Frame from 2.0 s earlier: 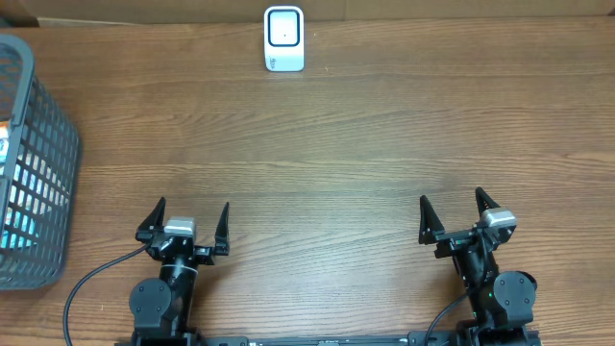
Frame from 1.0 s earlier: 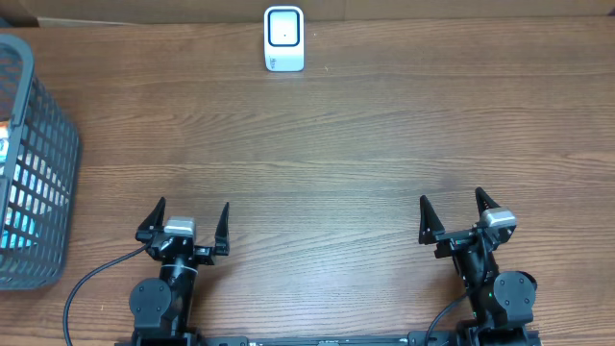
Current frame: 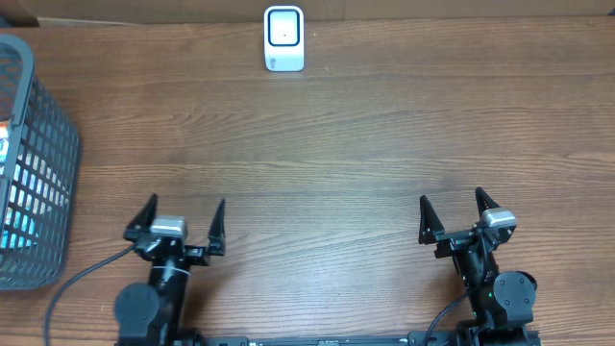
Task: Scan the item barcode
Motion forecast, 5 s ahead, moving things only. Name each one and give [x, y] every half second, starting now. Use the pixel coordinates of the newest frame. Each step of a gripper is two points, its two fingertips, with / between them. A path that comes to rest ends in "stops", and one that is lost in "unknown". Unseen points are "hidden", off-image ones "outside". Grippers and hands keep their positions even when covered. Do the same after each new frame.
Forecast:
teal wipes pack: [17, 229] [17, 229] [17, 229] [17, 229] [17, 229] [19, 222] [20, 213] [24, 198] [25, 195] [25, 195] hidden
cream plastic pouch: [29, 186] [29, 186] hidden [29, 186] [29, 186] [29, 183] [29, 178] [29, 164] [29, 161] [29, 161] hidden
small blue-green tissue packet: [3, 150] [3, 150] hidden [3, 150] [3, 150] [3, 149] [2, 148] [2, 143] [3, 137] [3, 137] hidden
robot's left gripper: [158, 196]/[214, 201] [148, 152]/[207, 156] [112, 99]/[172, 90] outside outside outside outside outside/[4, 204] outside outside [125, 67]/[158, 61]

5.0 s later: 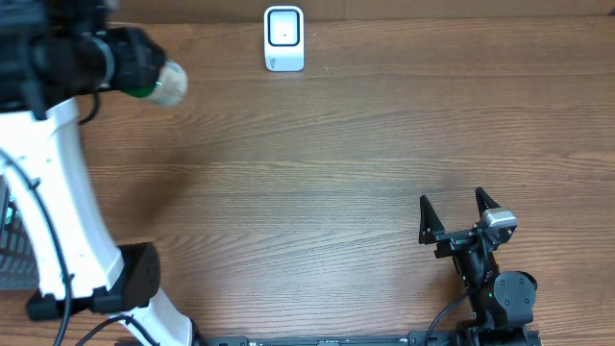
jar with green lid: [158, 82] [237, 133] [248, 146] [252, 151] stops
teal wipes pack: hidden [25, 195] [25, 195] [25, 195] [25, 195] [25, 195] [25, 195] [25, 195] [31, 196] [38, 208] [45, 216]
robot's left gripper: [125, 67]/[158, 61] [223, 115]/[248, 117] [241, 134]/[263, 138] [230, 134]/[273, 141] [130, 57]/[188, 42] outside outside outside/[17, 155] outside/[14, 172] [12, 208]/[46, 184] [21, 234]/[49, 207]

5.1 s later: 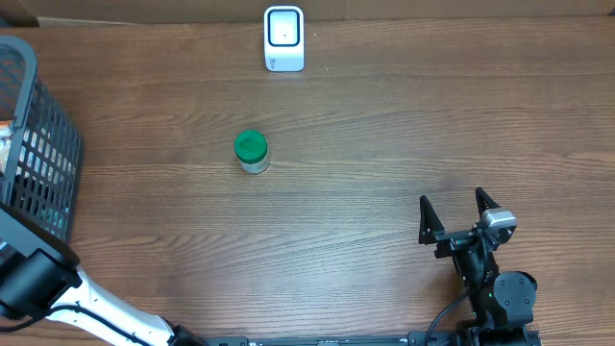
teal wipes pack: [46, 217] [46, 221] [20, 205] hidden [198, 84] [267, 116] [312, 151] [311, 161] stops
robot's left gripper: [20, 238]/[47, 210] [31, 239]/[51, 214] [34, 225]/[34, 224] outside [116, 44]/[116, 44] [301, 98]/[302, 98] [315, 133]/[339, 141] [253, 75]/[291, 80] outside outside [16, 224]/[34, 179]

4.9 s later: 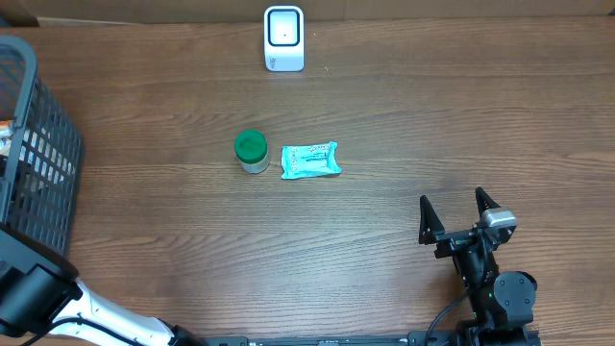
cream plastic pouch: [29, 163] [28, 162] [27, 161] [27, 163] [26, 176] [26, 179] [26, 179] [27, 179] [29, 179] [29, 179] [22, 170]
robot's left gripper: [10, 222]/[29, 177] [15, 210]/[33, 169] [13, 196]/[26, 169] [25, 173]/[25, 172] outside outside outside outside/[31, 147] [7, 161]/[49, 135] [32, 171]/[51, 160] [40, 172]/[46, 168]

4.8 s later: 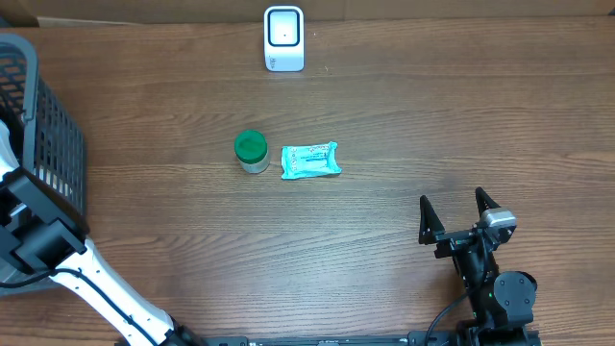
cream plastic pouch: [29, 179] [9, 153] [9, 109] [144, 67] [318, 86] [339, 113] [359, 139] [378, 163] stops
robot's left gripper: [38, 170]/[45, 166] [6, 137]/[11, 134] outside [133, 15]/[138, 14] [354, 92]/[357, 94] [398, 161]/[400, 163] [384, 147]/[410, 175] [315, 64]/[359, 84] [0, 42]/[45, 17] outside outside

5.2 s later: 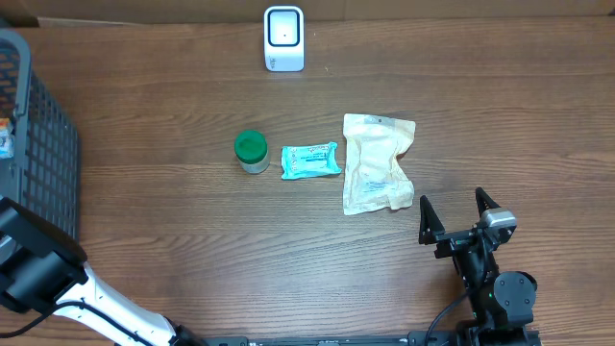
small orange packet: [4, 127] hidden hidden hidden hidden hidden [149, 74] [206, 130] hidden [197, 161] [197, 161]
small blue-green tissue packet: [5, 146] [5, 146] hidden hidden hidden hidden [5, 164] stops
robot's left gripper: outside outside outside/[3, 122] [1, 151]/[2, 149] outside outside [146, 101]/[146, 101] [230, 160]/[231, 160] [215, 171]/[244, 167] [173, 93]/[211, 84] outside

